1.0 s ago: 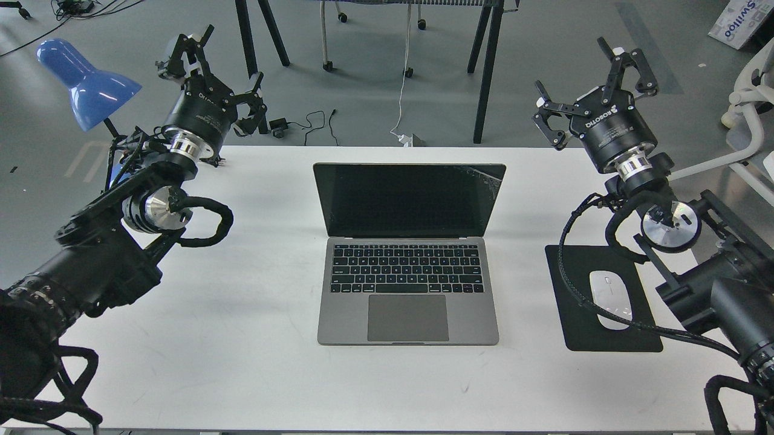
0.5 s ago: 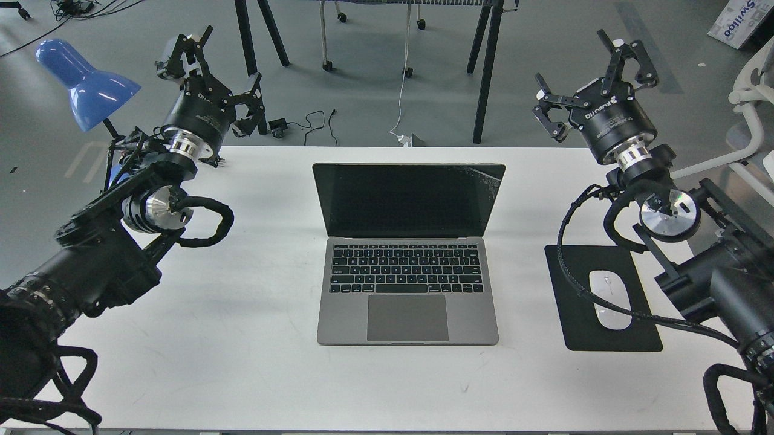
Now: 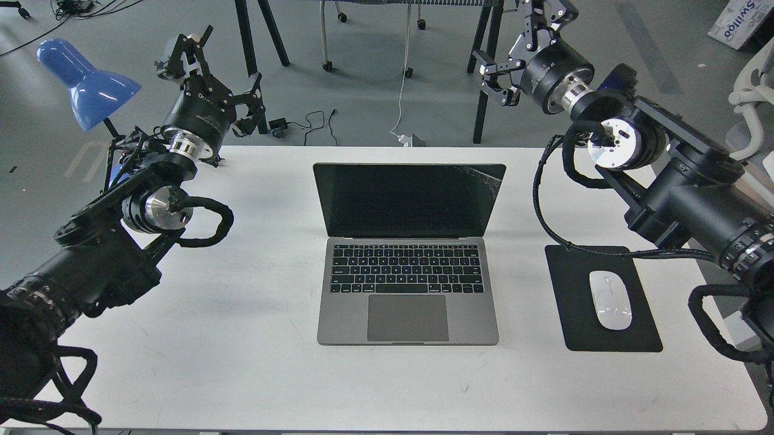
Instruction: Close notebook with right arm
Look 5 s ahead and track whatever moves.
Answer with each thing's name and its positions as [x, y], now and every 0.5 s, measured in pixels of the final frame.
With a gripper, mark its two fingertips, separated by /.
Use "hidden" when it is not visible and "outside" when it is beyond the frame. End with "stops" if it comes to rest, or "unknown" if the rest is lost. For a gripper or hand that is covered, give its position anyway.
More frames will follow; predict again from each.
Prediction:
grey laptop: [409, 254] [409, 254] [409, 258] [409, 262] [409, 268] [409, 278] [409, 288] stops
robot's right gripper: outside/[473, 51] [446, 42]/[440, 97] [434, 66]/[434, 118] [420, 97]/[425, 147] [420, 101]/[427, 151] [417, 135]/[430, 184] [409, 161]/[427, 207] [394, 211]/[417, 253] [402, 266]/[430, 303] [411, 287]/[438, 323] [406, 243]/[427, 283]

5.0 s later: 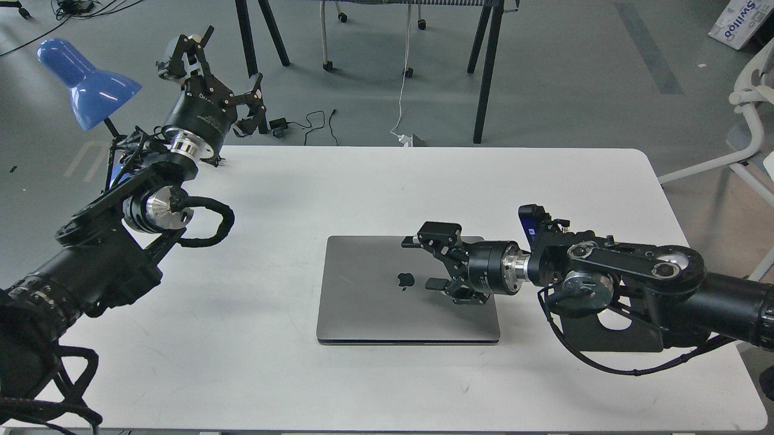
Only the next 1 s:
robot's right gripper: [407, 233]/[427, 274] [511, 35]/[493, 92] outside/[527, 47]

